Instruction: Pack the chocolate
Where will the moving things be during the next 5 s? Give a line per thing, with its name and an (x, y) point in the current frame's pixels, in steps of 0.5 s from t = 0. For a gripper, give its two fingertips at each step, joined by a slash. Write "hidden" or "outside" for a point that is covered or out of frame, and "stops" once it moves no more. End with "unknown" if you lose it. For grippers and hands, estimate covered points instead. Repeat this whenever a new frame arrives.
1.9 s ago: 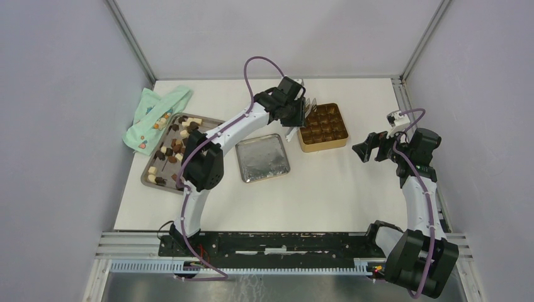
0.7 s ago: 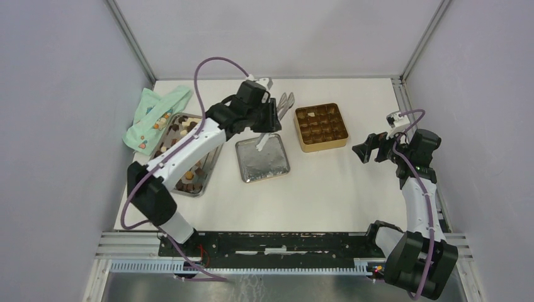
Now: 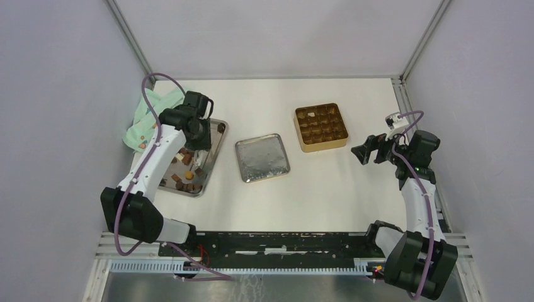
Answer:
metal tongs: (201, 148) (194, 147) (194, 147) (194, 148) (194, 148) (195, 147) (219, 135) (245, 125) (279, 120) (304, 118) (310, 121)
brown chocolate piece: hidden hidden hidden hidden hidden hidden hidden (262, 100) (294, 97) (316, 96) (321, 100)
robot's left gripper: (198, 150)/(207, 149) (191, 156)/(200, 155) (189, 158)/(199, 157) (190, 159)/(200, 158) (192, 160)/(199, 158) (196, 159)/(203, 157) (209, 150)/(216, 148) (252, 130)/(257, 128) (296, 127)/(302, 126) (305, 122)/(312, 123) (309, 128)/(316, 130)

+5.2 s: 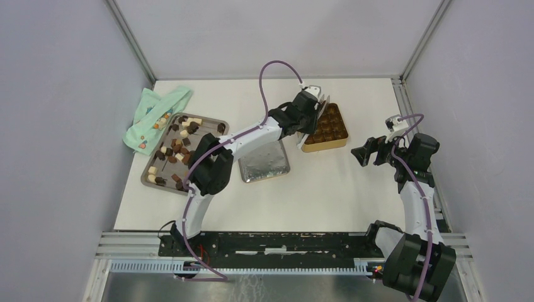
metal tongs: (313, 122) (313, 123) (313, 123) (313, 121) (282, 121) (238, 128) (202, 142) (191, 140) (188, 128) stops
robot's left gripper: (310, 126)/(316, 128) (308, 130)/(315, 131) (308, 128)/(315, 130) (309, 126)/(316, 128) (292, 120)/(298, 121) (233, 133)/(240, 132) (201, 151)/(208, 149) (190, 152)/(197, 150) (189, 137)/(196, 135) stops

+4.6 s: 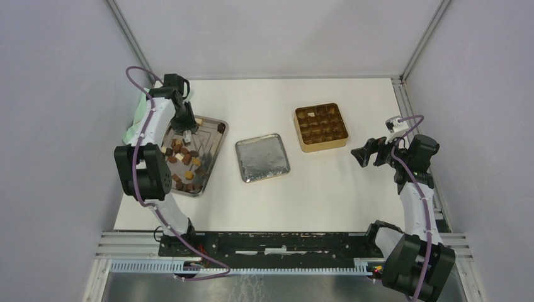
robot's left gripper: (186, 135)/(194, 133) (189, 136)/(197, 134) (193, 137)/(199, 135) (196, 140)/(202, 138) (194, 142)/(201, 139) (192, 141)/(201, 139) (193, 141)/(202, 138) (194, 139)/(203, 136) stops

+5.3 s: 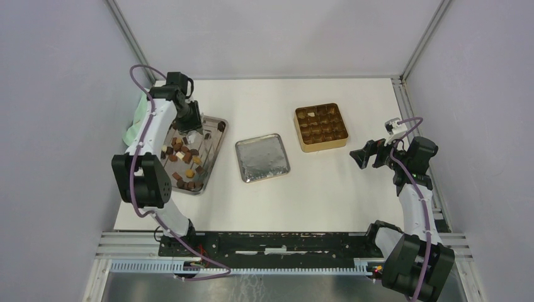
metal tongs: (194, 126) (252, 125) (302, 124) (314, 122) (317, 121) (317, 121) (317, 122) (317, 121) (304, 115) (282, 116) (259, 127)
robot's left gripper: (194, 136)/(202, 133) (244, 129)/(251, 128) (303, 131)/(310, 131) (311, 129)/(319, 129) (314, 127)/(321, 128) (313, 129)/(320, 129) (313, 127)/(321, 128) (314, 126)/(322, 127) (310, 120)/(317, 120) (275, 125)/(282, 126) (257, 131)/(264, 132)
robot's right gripper: (351, 152)/(369, 145) (351, 152)/(369, 145) (352, 151)/(370, 144) (352, 151)/(370, 144) (352, 152)/(370, 146) (352, 152)/(370, 146) (351, 152)/(370, 146) (351, 152)/(370, 146) (351, 153)/(369, 146) (341, 132)/(356, 123) (340, 118)/(349, 114)

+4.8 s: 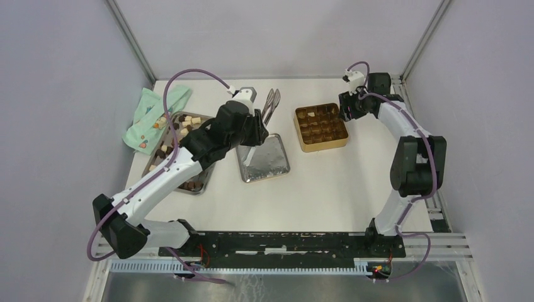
metal tongs: (261, 127) (256, 129) (253, 130) (252, 129) (247, 130) (246, 134) (236, 144) (214, 145) (201, 137) (210, 132) (213, 131)
gold compartment box: (321, 127) (321, 127) (321, 129) (327, 139) (333, 151) (336, 168) (339, 173) stops
white chocolate piece: (311, 114) (311, 114) (311, 116) (312, 127) (315, 142) (320, 158) (325, 160) stops
brown chocolate piece: (320, 112) (320, 112) (320, 114) (320, 123) (324, 136) (329, 152) (335, 157) stops
dark chocolate piece: (329, 109) (329, 109) (328, 111) (329, 118) (332, 130) (338, 146) (343, 153) stops
robot's left gripper: (260, 132)/(267, 133) (254, 134)/(261, 134) (251, 135)/(259, 136) (251, 134)/(259, 135) (246, 134)/(254, 135) (248, 137)/(255, 137) (239, 153)/(246, 153) (198, 150)/(206, 148) (203, 141)/(210, 139) (210, 136)/(218, 134) (211, 134)/(219, 133)
robot's right gripper: (340, 116)/(350, 112) (334, 116)/(342, 113) (337, 118)/(340, 117) (341, 125)/(342, 124) (347, 130)/(347, 130) (349, 148)/(349, 148) (355, 159)/(358, 158) (355, 149)/(369, 144) (349, 155)/(362, 149) stops

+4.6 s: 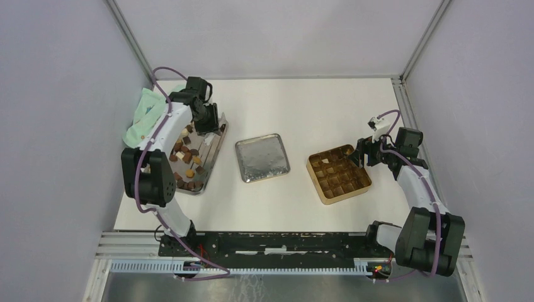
metal tongs: (213, 130) (213, 131) (214, 132) (215, 134) (215, 136) (215, 136) (212, 137) (224, 141) (258, 154) (280, 167) (288, 171)
round dark chocolate: (222, 127) (223, 126) (223, 126) (224, 126) (224, 126) (223, 126) (221, 126) (240, 123) (283, 137) (309, 153) (315, 159)
robot's left gripper: (212, 136)/(220, 134) (211, 134)/(219, 133) (212, 136)/(219, 135) (212, 141)/(219, 140) (212, 142)/(219, 141) (212, 142)/(219, 142) (208, 143)/(216, 142) (219, 142)/(226, 141) (259, 160)/(265, 160) (288, 180)/(294, 182) (294, 184)/(300, 186)

